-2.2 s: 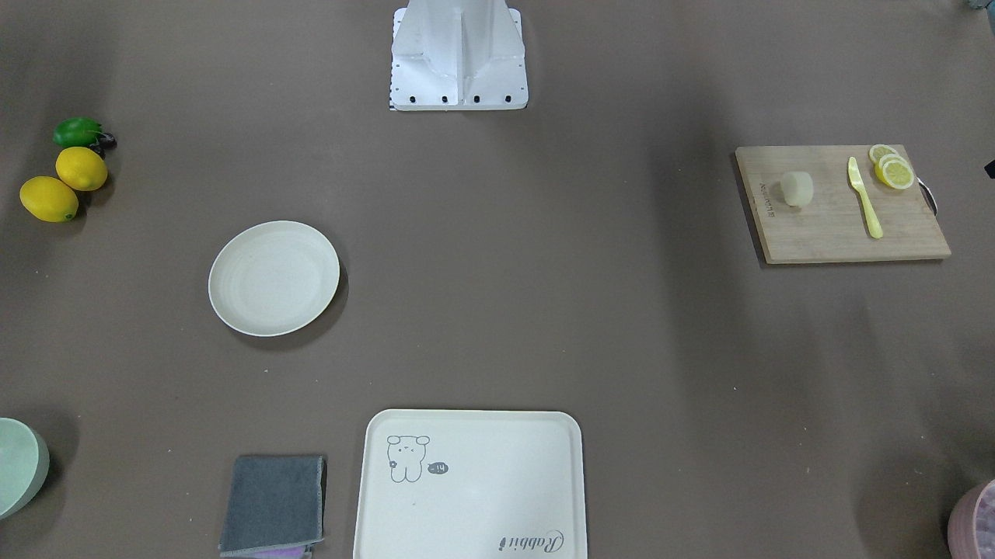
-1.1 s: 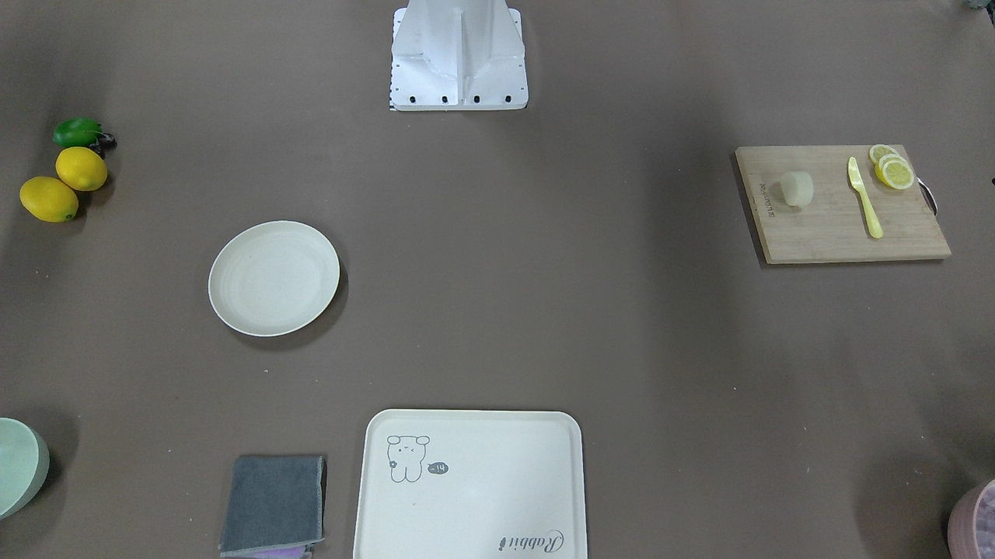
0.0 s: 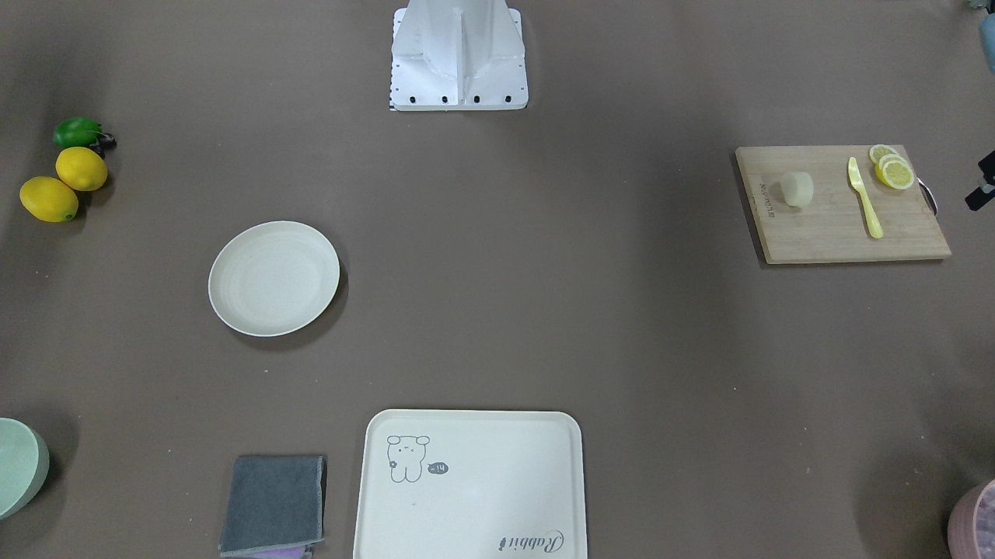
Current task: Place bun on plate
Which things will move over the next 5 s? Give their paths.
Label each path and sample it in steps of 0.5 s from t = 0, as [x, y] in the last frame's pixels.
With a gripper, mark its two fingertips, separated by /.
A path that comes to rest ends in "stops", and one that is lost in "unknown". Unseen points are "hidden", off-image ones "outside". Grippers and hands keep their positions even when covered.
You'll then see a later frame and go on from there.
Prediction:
round cream plate: [274, 278] [274, 278] [274, 278] [274, 278] [274, 278] [279, 277] [349, 263] [419, 250] [484, 238] [489, 239] [494, 241]
robot's left gripper: outside/[971, 207] [961, 224]/[905, 212] [943, 225]/[888, 213] [943, 225]/[888, 212] [944, 223]/[889, 210] [945, 223]/[890, 209] [946, 220]/[891, 206] [945, 220]/[890, 206] [945, 220]/[890, 206] [945, 218]/[890, 205] [910, 217]/[856, 208]
robot's right gripper: outside outside [33, 212]/outside [148, 253]/[99, 258] [216, 271]/[179, 275] [242, 269]/[215, 272] [258, 263]/[256, 263] [352, 253]/[350, 253] [432, 228]/[430, 228] [449, 226]/[422, 226] [415, 237]/[364, 235]

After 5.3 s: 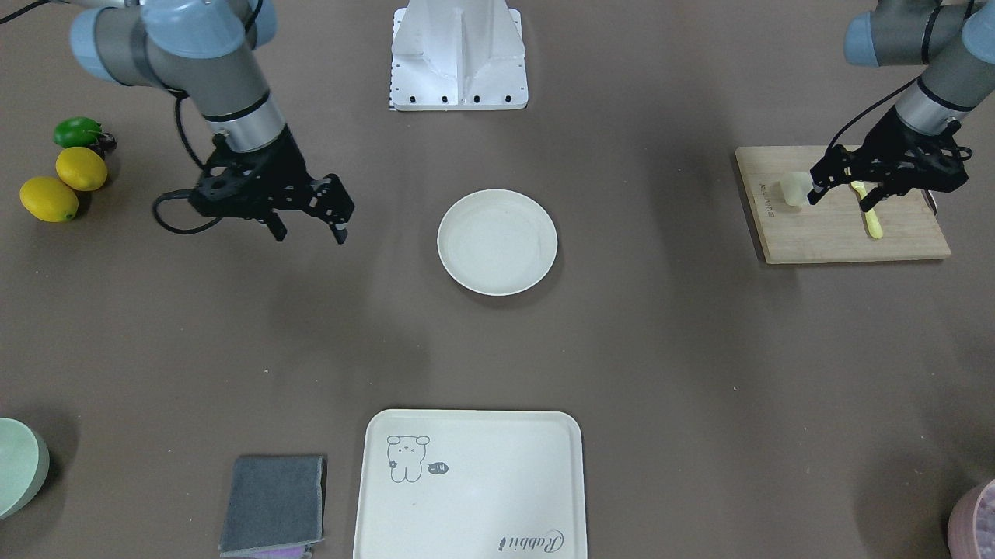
pale steamed bun: [796, 188] [796, 188] [799, 189] [790, 191] [729, 209] [614, 224] [554, 231] [509, 236] [491, 238] stops
robot's left gripper: [863, 208]/[813, 201] [833, 195]/[785, 189] [819, 194]/[782, 189] [792, 196]/[783, 194] [738, 212]/[730, 210] [623, 230]/[613, 229] [529, 236]/[519, 236] [505, 237]/[489, 236] [513, 232]/[474, 229] [572, 220]/[516, 219] [706, 215]/[641, 213]
robot's right gripper: [342, 241]/[286, 239] [257, 249]/[197, 249] [242, 251]/[181, 251] [231, 253]/[169, 253] [142, 253]/[76, 256] outside outside outside stops

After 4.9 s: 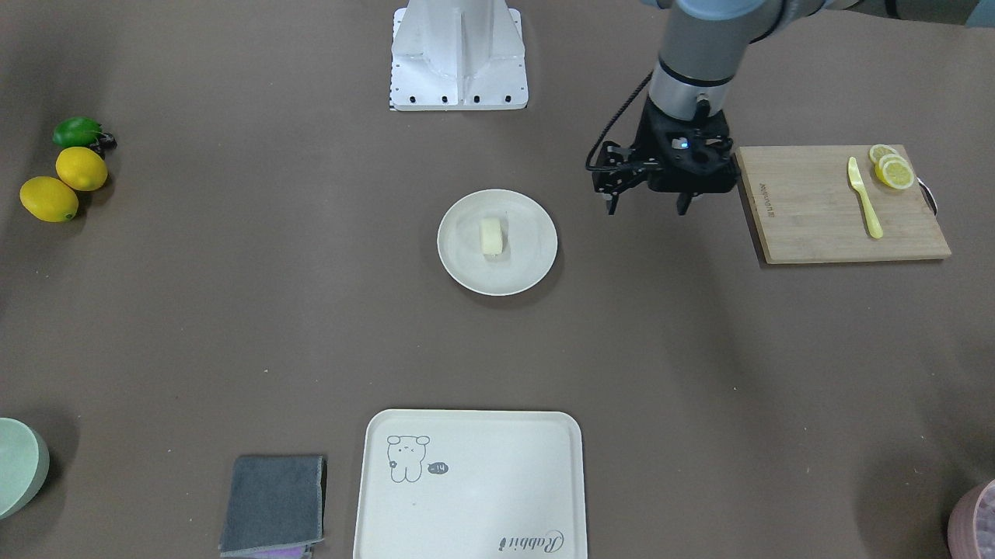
robot's left gripper: [680, 212]/[616, 211] [903, 229]/[825, 221] outside outside outside outside outside outside stops

